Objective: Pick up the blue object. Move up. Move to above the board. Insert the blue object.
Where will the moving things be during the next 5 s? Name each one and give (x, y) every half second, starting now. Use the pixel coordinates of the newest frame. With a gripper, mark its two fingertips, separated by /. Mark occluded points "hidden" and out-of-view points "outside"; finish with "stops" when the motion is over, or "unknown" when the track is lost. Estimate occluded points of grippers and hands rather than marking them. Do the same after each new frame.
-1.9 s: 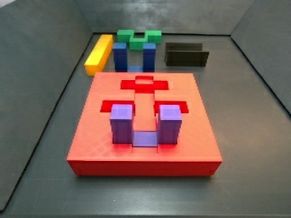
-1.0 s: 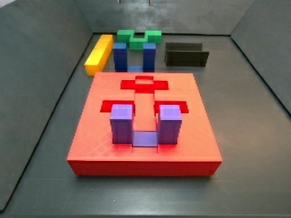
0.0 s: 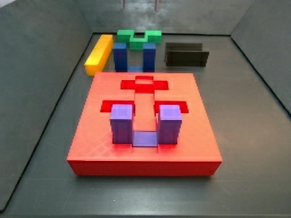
blue U-shaped block: (135, 61) (135, 61) (135, 61) (135, 61) (135, 61) (135, 61) (136, 60) (136, 59) (136, 57) (135, 50) (133, 31)
gripper: (154, 9)/(123, 7) (171, 16)/(137, 15) (184, 28)/(148, 27) (181, 41)/(146, 39) (171, 46)/(137, 43) (167, 52)/(134, 49) (161, 55)/(140, 53) (158, 53)/(143, 52) (158, 50)/(143, 50) (156, 50)/(141, 50) (158, 29)/(142, 29)

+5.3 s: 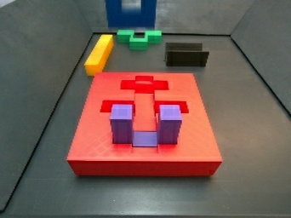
blue U-shaped block: (131, 8) (121, 3) (120, 0) (136, 4) (153, 11) (161, 27) (155, 43) (145, 54) (144, 62) (144, 63) (143, 66)
gripper: outside outside outside outside outside (193, 16)/(172, 16) (184, 31)/(163, 31) (172, 39)/(152, 41) (171, 46)/(151, 48) (172, 48)/(152, 50) (169, 48)/(151, 50)

